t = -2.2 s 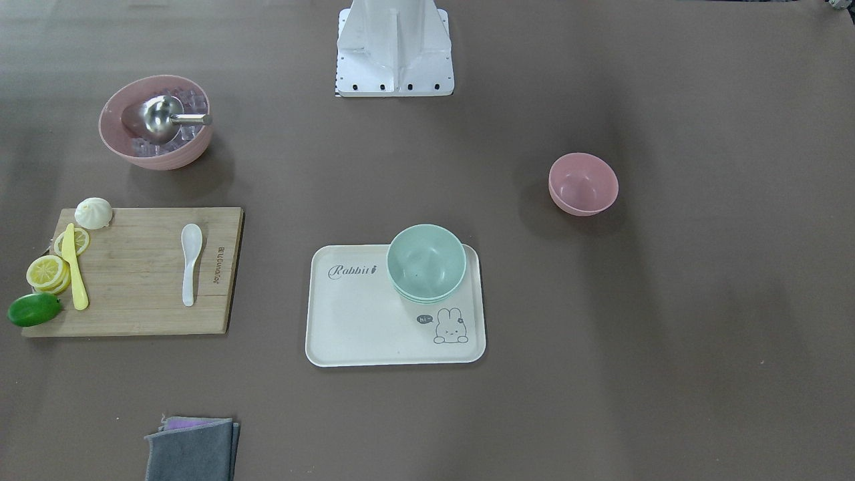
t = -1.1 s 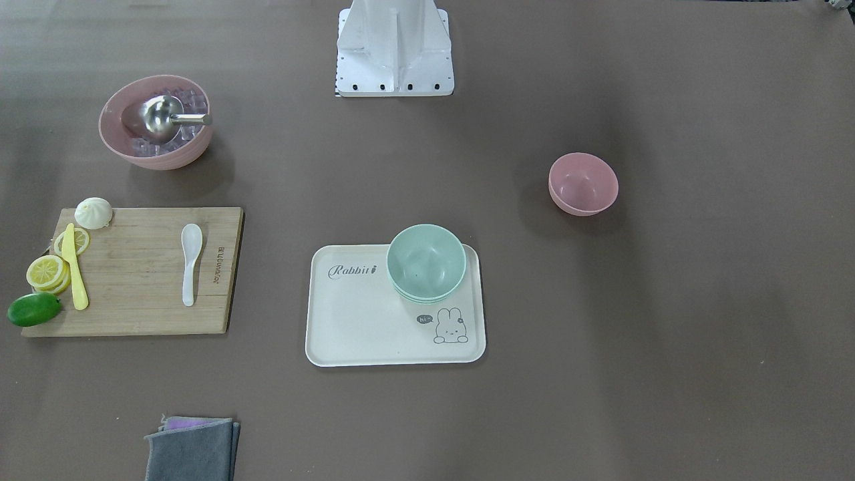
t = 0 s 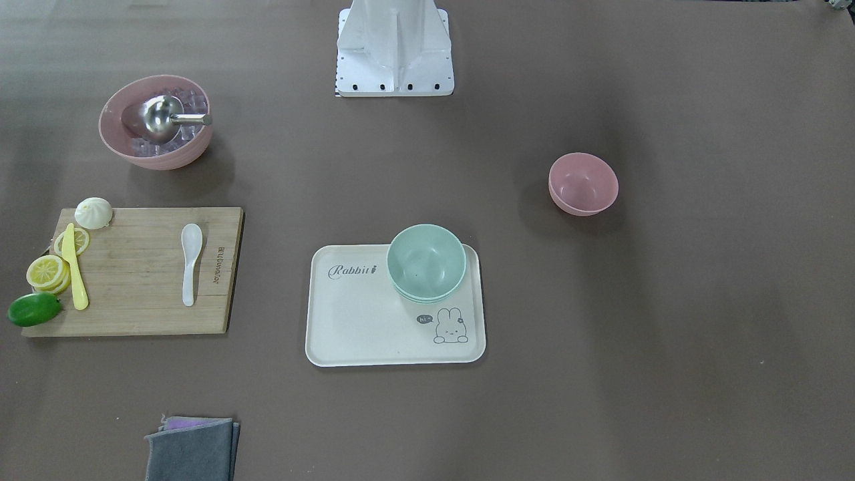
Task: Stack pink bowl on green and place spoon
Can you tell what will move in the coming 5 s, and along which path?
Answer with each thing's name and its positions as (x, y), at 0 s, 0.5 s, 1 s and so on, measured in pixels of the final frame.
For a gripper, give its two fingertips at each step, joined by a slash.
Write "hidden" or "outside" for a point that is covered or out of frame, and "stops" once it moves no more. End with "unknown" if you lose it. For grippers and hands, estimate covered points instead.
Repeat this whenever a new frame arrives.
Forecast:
robot's left gripper: outside outside outside outside (810, 197)/(768, 187) (748, 209)/(707, 197) (676, 203)/(636, 197) (645, 191)/(609, 186) (632, 191)/(602, 187) (611, 191)/(607, 190) (599, 181)/(598, 181)

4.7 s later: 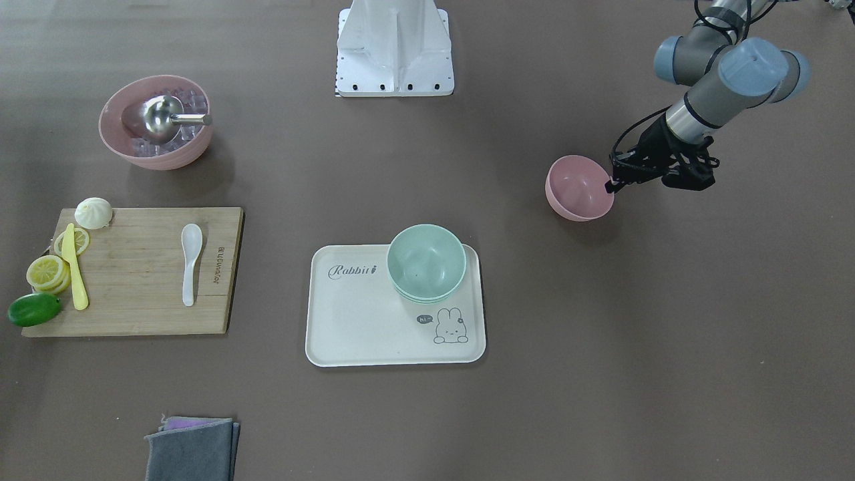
small pink bowl: (580, 188) (564, 191) (548, 193) (532, 195) (522, 202) (513, 209) (509, 212) (491, 223) (473, 234) (454, 243) (435, 252)
robot's left gripper: (608, 190)/(606, 190) (597, 179)/(596, 179) (582, 192)/(581, 191) (568, 197)/(566, 196) (556, 201)/(555, 201) (548, 207)/(547, 207) (545, 211)/(544, 211) (538, 211)/(536, 211) (498, 234)/(497, 234) (468, 244)/(467, 244) (468, 249)/(466, 249)
robot's right gripper: outside outside (51, 243)/outside (158, 278)/(101, 283) (211, 281)/(161, 286) (210, 279)/(163, 284) (198, 281)/(177, 283) (190, 281)/(186, 281) (181, 282)/(176, 283) stops

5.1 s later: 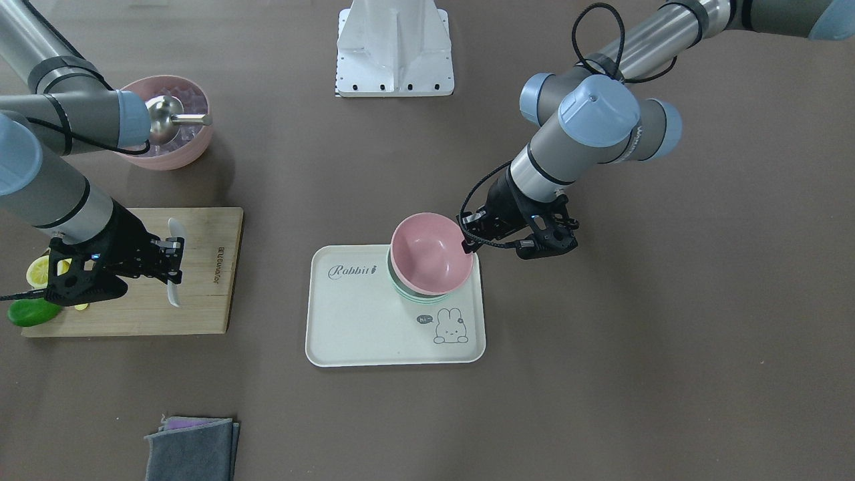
white spoon: (175, 261) (175, 261) (175, 261) (176, 260) (180, 257) (243, 249) (317, 251) (362, 266) (408, 281) (420, 284) (420, 283)
robot's left gripper: (468, 249)/(466, 250) (464, 248)/(463, 248) (463, 247)/(461, 247) (464, 247)/(462, 247) (480, 243)/(448, 246) (509, 243)/(467, 247) (601, 244)/(560, 244) (634, 244)/(592, 244) (635, 245)/(593, 245) (637, 247)/(595, 247) (741, 255)/(692, 252)
robot's right gripper: (181, 281)/(177, 281) (181, 280)/(177, 281) (181, 280)/(177, 281) (182, 280)/(177, 281) (182, 279)/(178, 280) (231, 276)/(227, 276) (359, 269)/(354, 269) (408, 273)/(404, 273) (415, 274)/(401, 275) (423, 267)/(373, 269) (288, 256)/(231, 260)

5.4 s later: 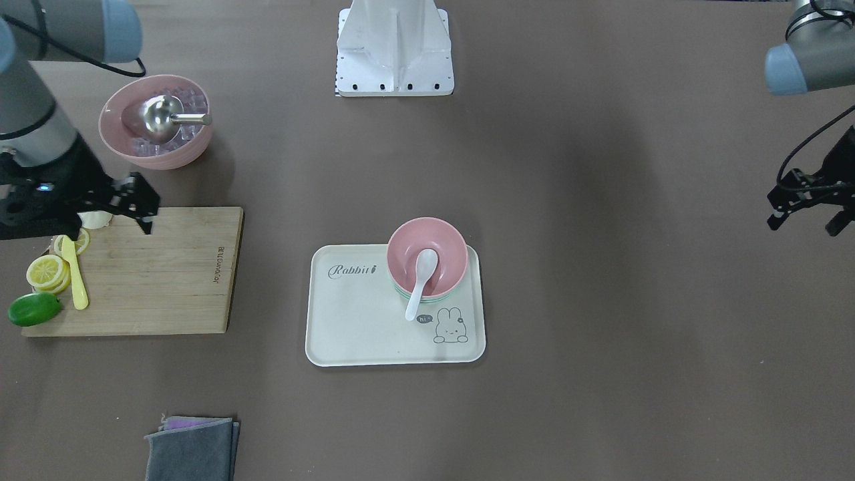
robot's left gripper: (827, 233)/(773, 227) outside/(805, 209) outside/(832, 205) outside outside outside outside outside outside outside outside
robot's right gripper: (148, 231)/(81, 237) outside outside outside outside outside stops

